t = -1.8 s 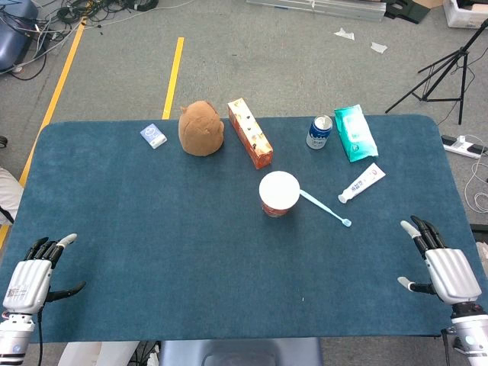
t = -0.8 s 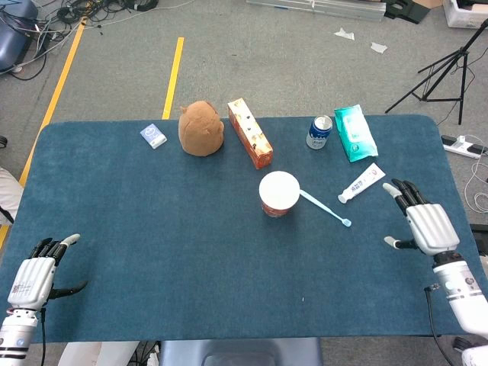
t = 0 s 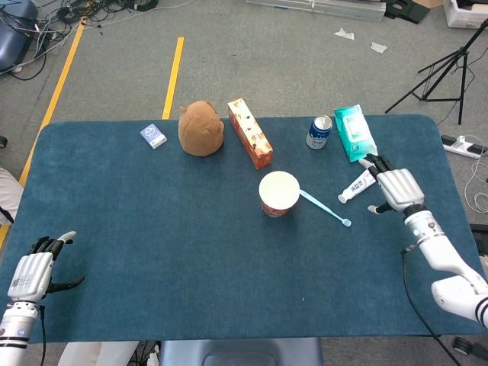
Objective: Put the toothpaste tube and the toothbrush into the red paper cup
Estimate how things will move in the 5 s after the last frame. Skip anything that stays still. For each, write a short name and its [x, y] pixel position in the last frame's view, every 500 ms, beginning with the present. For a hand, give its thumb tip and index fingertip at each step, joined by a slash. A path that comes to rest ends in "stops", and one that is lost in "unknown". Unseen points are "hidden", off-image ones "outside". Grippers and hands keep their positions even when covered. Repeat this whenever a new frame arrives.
right robot hand: [368, 207]/[359, 160] [364, 202]/[355, 162] [360, 198]/[349, 159] [353, 198]/[344, 168] [349, 198]/[342, 175] [353, 198]/[344, 178] [356, 198]/[345, 180] [356, 198]/[345, 182] [355, 198]/[346, 184] [354, 198]/[347, 186] [354, 199]/[348, 188]

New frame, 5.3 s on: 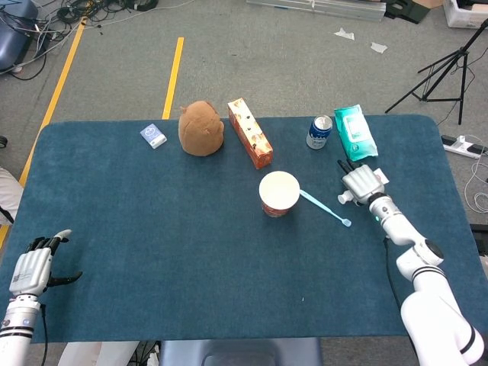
white toothpaste tube: [363, 185] [360, 185] [355, 181] [351, 173] [345, 162] [326, 149] [306, 149] [284, 161] [279, 171] [281, 177] [278, 183]
left robot hand: [82, 271]/[72, 230] [83, 271]/[72, 230] [84, 270]/[74, 229] [86, 269]/[76, 227] [85, 269]/[76, 226] [81, 270]/[71, 227] [76, 272]/[66, 228] [74, 273]/[62, 231] [72, 275]/[61, 232] stops
right robot hand: [353, 199]/[348, 188] [352, 195]/[348, 184] [351, 186]/[349, 174] [350, 175]/[352, 161] [347, 167]/[349, 151] [329, 153]/[331, 137] [310, 153]/[311, 134] [289, 165]/[287, 146] [284, 174]/[281, 154] [285, 179]/[284, 160] [283, 185]/[281, 167]

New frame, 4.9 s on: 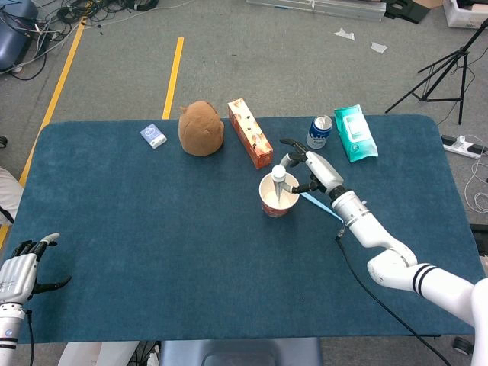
white toothpaste tube: [278, 182] [279, 185] [279, 185] [281, 187] [279, 189] [277, 190] [274, 191] [271, 192] [271, 193] [269, 194] [266, 193]
right robot hand: [283, 185]/[281, 166] [283, 187]/[281, 168] [281, 187]/[281, 169] [282, 188]/[281, 170] [281, 191]/[280, 174] [279, 193]/[278, 177] [277, 195]/[275, 180] [275, 197]/[273, 182] [276, 198]/[274, 186] [278, 198]/[275, 187] [280, 197]/[275, 185]

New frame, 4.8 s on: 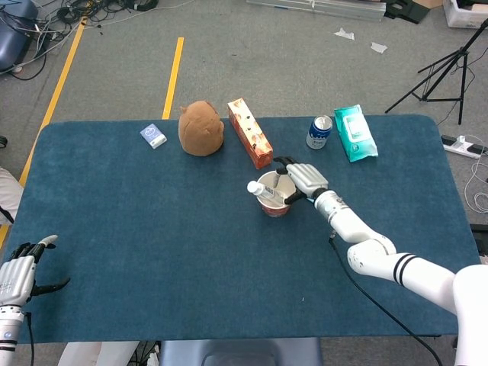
right robot hand: [280, 197]/[274, 187] [281, 195]/[276, 181] [292, 191]/[288, 170] [313, 196]/[311, 163] [322, 211]/[323, 172] [320, 213]/[321, 178] [321, 213]/[322, 179] [323, 215]/[324, 181] [324, 214]/[325, 181] [325, 213]/[326, 180] [330, 209]/[331, 177]

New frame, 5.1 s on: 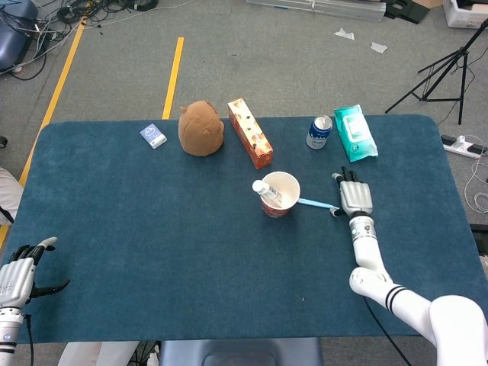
light blue toothbrush: [325, 205] [325, 205] [325, 204] [325, 204] [325, 204] [325, 204] [325, 204] [325, 204] [325, 205] [330, 205] [335, 203]
right robot hand: [331, 209]/[332, 176] [324, 207]/[324, 179] [317, 206]/[316, 185] [310, 210]/[309, 196] [307, 211]/[306, 200] [306, 212]/[305, 202] [306, 212]/[305, 203] [305, 211]/[305, 204] [306, 211]/[306, 204] [310, 208]/[311, 202] [317, 204]/[317, 197]

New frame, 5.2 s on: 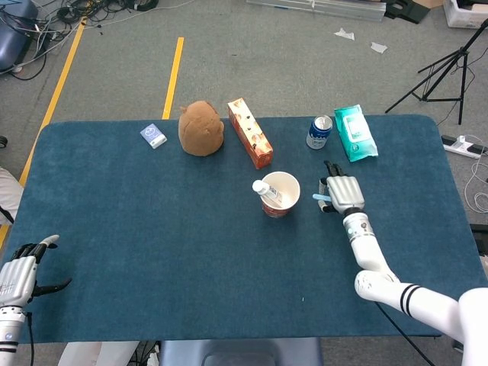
light blue toothbrush: [338, 201] [339, 194] [336, 179] [317, 165] [288, 167] [276, 179] [275, 187] [280, 191] [282, 195] [280, 202] [278, 203]
right robot hand: [320, 201]/[321, 194] [323, 194]/[323, 187] [320, 178]/[321, 170] [301, 164]/[302, 156] [273, 168]/[272, 159] [263, 180]/[262, 170] [265, 186]/[263, 177] [274, 192]/[274, 183] [281, 195]/[281, 185] [286, 195]/[285, 178] [313, 191]/[313, 172]

